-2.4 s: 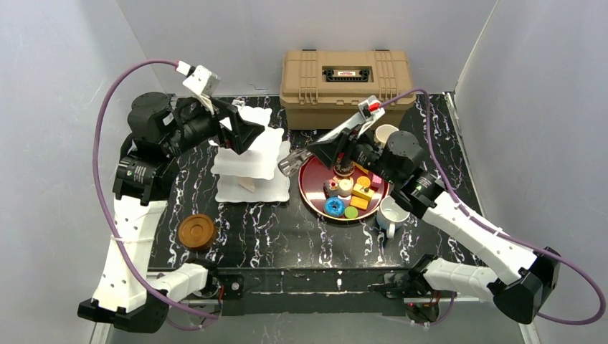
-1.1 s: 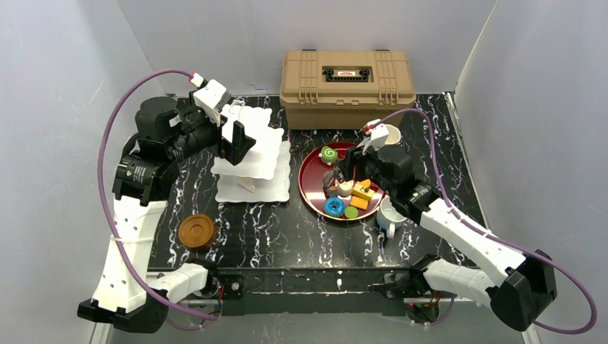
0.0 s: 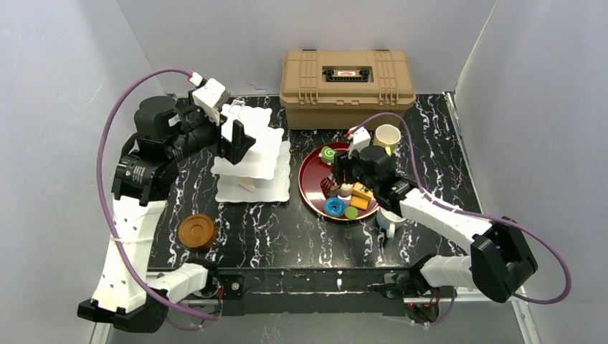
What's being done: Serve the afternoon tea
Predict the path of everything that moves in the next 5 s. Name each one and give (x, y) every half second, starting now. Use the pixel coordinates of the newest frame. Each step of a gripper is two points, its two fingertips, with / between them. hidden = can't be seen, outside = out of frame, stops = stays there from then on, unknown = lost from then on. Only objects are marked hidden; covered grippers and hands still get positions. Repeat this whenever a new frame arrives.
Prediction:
metal serving tongs: (341, 168) (338, 157) (337, 157) (335, 166) (334, 173) (334, 175) (334, 177) (335, 178) (335, 178) (334, 178) (337, 165)
small chocolate cake with red topping: (332, 187) (332, 187) (332, 187) (332, 187) (332, 187) hidden hidden hidden hidden (320, 193) (320, 193)
robot's right gripper: (331, 168)/(346, 162) (329, 162)/(343, 155) (325, 156)/(340, 148) (327, 168)/(342, 160) (322, 175)/(337, 166) (324, 175)/(339, 167) (322, 176)/(337, 167) (323, 180)/(338, 171) (323, 183)/(338, 174) (323, 179)/(338, 171) (325, 173)/(340, 164)

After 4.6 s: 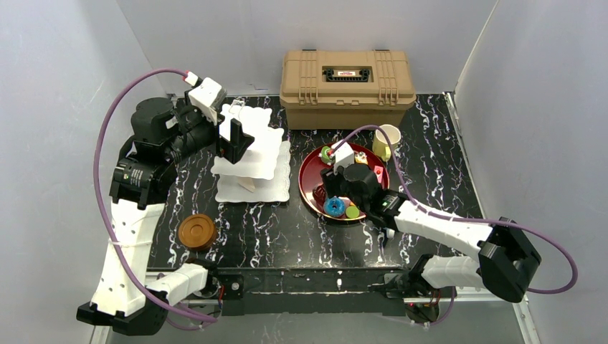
metal serving tongs: (334, 178) (338, 162) (322, 151) (317, 150) (315, 152) (311, 148) (307, 147) (306, 150) (308, 147) (314, 145) (326, 142)
robot's left gripper: (226, 118)/(254, 137) (235, 129)/(259, 152) (270, 156)/(280, 185) (281, 175)/(282, 187) (288, 188)/(288, 190) (288, 186)/(288, 188) (286, 189)/(285, 190) (283, 191)/(283, 192) (284, 186)/(284, 187) (278, 160)/(282, 178) (266, 137)/(284, 167)
robot's right gripper: (323, 178)/(338, 170) (326, 167)/(342, 159) (305, 157)/(316, 144) (297, 165)/(306, 151) (293, 164)/(300, 150) (311, 182)/(316, 151) (300, 178)/(302, 147) (295, 166)/(292, 135) (291, 159)/(289, 143) (295, 150)/(298, 138) (314, 139)/(323, 133)

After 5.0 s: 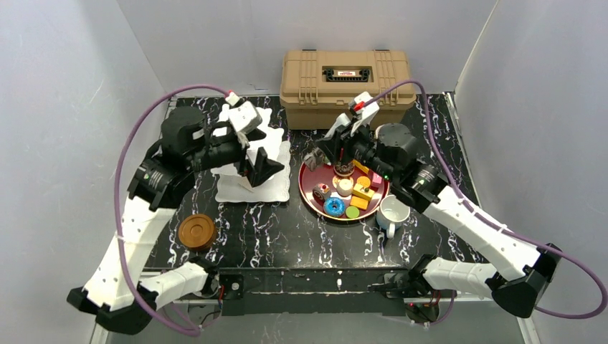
metal serving tongs: (327, 142) (332, 159) (329, 162) (328, 165) (327, 168) (326, 171) (326, 172) (323, 167) (303, 163) (293, 164) (288, 169)
small chocolate cake with red topping: (320, 193) (320, 193) (320, 193) (320, 193) (320, 193) (320, 193) (320, 192) (315, 188) (292, 179) (280, 178) (275, 183)
robot's left gripper: (267, 137)/(285, 166) (249, 129)/(273, 155) (244, 134)/(269, 157) (242, 133)/(267, 157) (241, 133)/(267, 157) (242, 132)/(267, 156) (241, 131)/(266, 156) (239, 130)/(264, 155) stops
robot's right gripper: (316, 141)/(325, 135) (322, 156)/(331, 151) (320, 158)/(329, 153) (317, 160)/(326, 155) (316, 164)/(327, 158) (316, 167)/(328, 160) (316, 173)/(326, 167) (315, 166)/(325, 161) (289, 165)/(298, 159) (280, 162)/(290, 158) (275, 164)/(284, 160)

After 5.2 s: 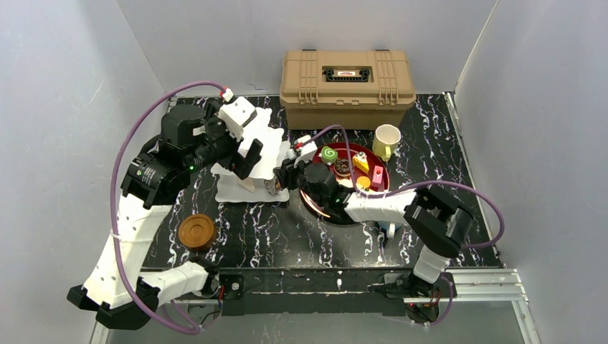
metal serving tongs: (286, 171) (284, 171) (288, 168) (318, 173) (346, 184) (344, 185) (341, 187) (341, 189) (341, 191) (321, 174) (300, 157)
blue donut: hidden hidden hidden (333, 206) (333, 206) (333, 206) (333, 206) (334, 207) (335, 207) (314, 189) (292, 170)
robot's right gripper: (274, 168)/(284, 164) (273, 169)/(283, 164) (274, 168)/(285, 163) (310, 168)/(323, 163) (340, 184)/(356, 179) (337, 188)/(353, 184) (329, 183)/(346, 179) (330, 188)/(347, 183) (331, 188)/(345, 183) (317, 175)/(331, 169) (289, 150)/(302, 145)

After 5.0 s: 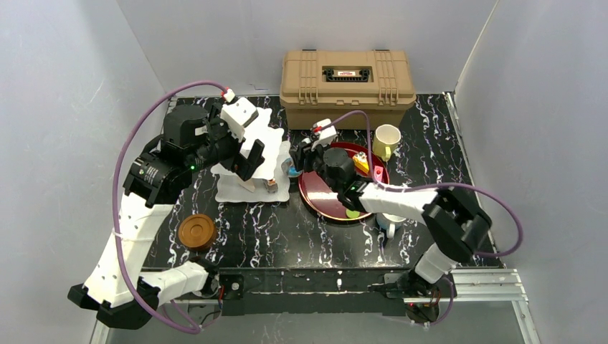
metal serving tongs: (301, 157) (293, 154) (287, 150) (285, 162) (284, 176) (284, 179) (284, 178) (284, 176) (283, 174) (282, 170) (284, 162)
blue donut: (293, 170) (285, 167) (278, 163) (275, 163) (274, 162) (274, 162) (273, 161) (272, 160) (272, 160) hidden (273, 157)
robot's right gripper: (290, 150)/(303, 145) (280, 145)/(292, 141) (278, 144)/(290, 140) (276, 147)/(289, 142) (284, 138)/(292, 135) (285, 160)/(295, 156) (283, 175)/(289, 172) (283, 175)/(291, 171) (280, 169)/(290, 165) (285, 176)/(286, 176) (292, 170)/(293, 170)

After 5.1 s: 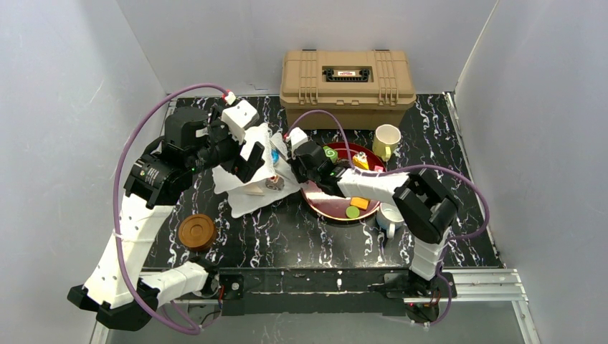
metal serving tongs: (284, 161) (289, 176) (292, 185) (292, 185) (292, 185) (295, 186) (302, 177) (302, 181) (300, 189) (308, 175) (317, 170)
small chocolate cake with red topping: (275, 182) (277, 190) (276, 194) stops
blue donut: (273, 157) hidden hidden hidden hidden hidden (287, 161) (287, 167) (287, 176) stops
cream-coloured wedge pastry: (253, 190) (253, 199) stops
robot's left gripper: (240, 138)/(265, 161) (241, 138)/(265, 161) (241, 138)/(265, 161) (241, 138)/(265, 161) (241, 138)/(265, 161) (241, 137)/(265, 160) (243, 138)/(266, 161) (245, 139)/(266, 162) (248, 151)/(266, 173) (254, 154)/(270, 177) (278, 169)/(282, 198)
robot's right gripper: (293, 169)/(293, 169) (300, 180)/(300, 180) (299, 184)/(307, 180) (300, 187)/(306, 183) (301, 191)/(308, 186) (307, 190)/(307, 190) (317, 180)/(317, 180) (318, 189)/(318, 189) (321, 192)/(321, 192) (331, 187)/(331, 187) (349, 188)/(349, 188)

